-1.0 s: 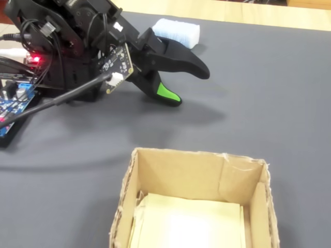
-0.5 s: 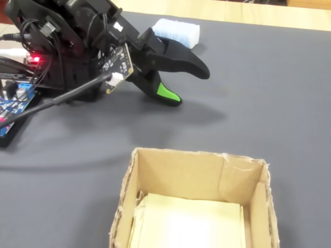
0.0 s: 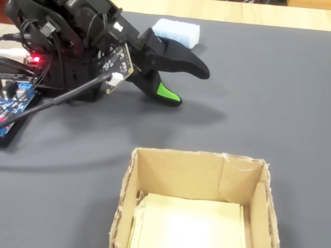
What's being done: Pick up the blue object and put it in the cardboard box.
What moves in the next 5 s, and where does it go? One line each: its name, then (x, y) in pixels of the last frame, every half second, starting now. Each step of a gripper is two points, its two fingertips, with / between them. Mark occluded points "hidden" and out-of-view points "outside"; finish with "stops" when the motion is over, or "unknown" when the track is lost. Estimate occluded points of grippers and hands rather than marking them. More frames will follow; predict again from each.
black robot gripper: (180, 103)/(207, 76) (180, 103)/(207, 76) (180, 103)/(207, 76) (180, 103)/(207, 76) (180, 103)/(207, 76) (180, 103)/(207, 76) (180, 95)/(209, 67) (172, 72)/(194, 39) (175, 48)/(192, 17) (173, 42)/(188, 15) (168, 49)/(183, 28)

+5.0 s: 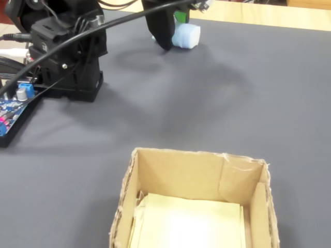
light blue foam block: (177, 34) (180, 36) (217, 8) (243, 4) (226, 58) (209, 111) (210, 173) (211, 235) (211, 247) stops
black robot gripper: (168, 49)/(183, 28) (176, 49)/(186, 32) (210, 27)/(219, 10) (238, 23)/(248, 4) (221, 71)/(233, 60) (203, 120)/(218, 117) (210, 125)/(231, 115) (216, 131)/(244, 113) (228, 88)/(260, 53) (211, 82)/(239, 49) (179, 101)/(209, 78)

